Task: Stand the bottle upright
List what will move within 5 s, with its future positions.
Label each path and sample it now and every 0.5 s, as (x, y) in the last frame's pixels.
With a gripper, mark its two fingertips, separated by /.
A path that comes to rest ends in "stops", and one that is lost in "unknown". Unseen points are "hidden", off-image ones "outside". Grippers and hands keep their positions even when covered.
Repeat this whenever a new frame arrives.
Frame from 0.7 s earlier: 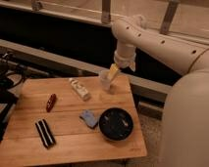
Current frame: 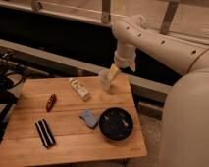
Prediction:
robot's right gripper: (110, 82)/(130, 72) (110, 82)/(130, 72) (110, 82)/(130, 72) (110, 82)/(129, 71) (104, 82)/(121, 69) (99, 83)/(113, 69) (95, 84)/(108, 69) (92, 84)/(103, 69) (89, 84)/(101, 69) (73, 81)/(90, 67) (74, 81)/(90, 66)

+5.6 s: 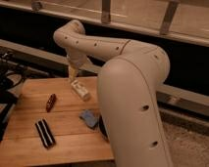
robot's right gripper: (73, 82)/(89, 66) (66, 80)/(83, 68) (60, 78)/(77, 68) (60, 81)/(77, 70) (59, 84)/(76, 73) (59, 80)/(75, 69) (61, 78)/(78, 68) (62, 81)/(78, 71) (62, 83)/(78, 73) (62, 82)/(78, 73) (63, 84)/(78, 75)

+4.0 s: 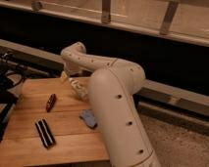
robot's right gripper: (62, 83)/(78, 73) (62, 82)/(78, 73) (63, 84)/(78, 75) (63, 85)/(78, 77) (62, 86)/(78, 78) (63, 84)/(78, 76) (62, 85)/(77, 77) (62, 85)/(77, 77) (62, 86)/(76, 78) (62, 85)/(77, 76) (64, 86)/(79, 78)

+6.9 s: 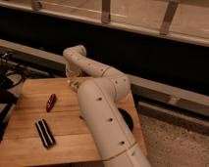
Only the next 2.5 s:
robot's right gripper: (69, 83)/(74, 79) (70, 80)/(71, 79) (65, 81)/(73, 76) (61, 85)/(75, 76) (62, 86)/(75, 76) (63, 87)/(76, 78)

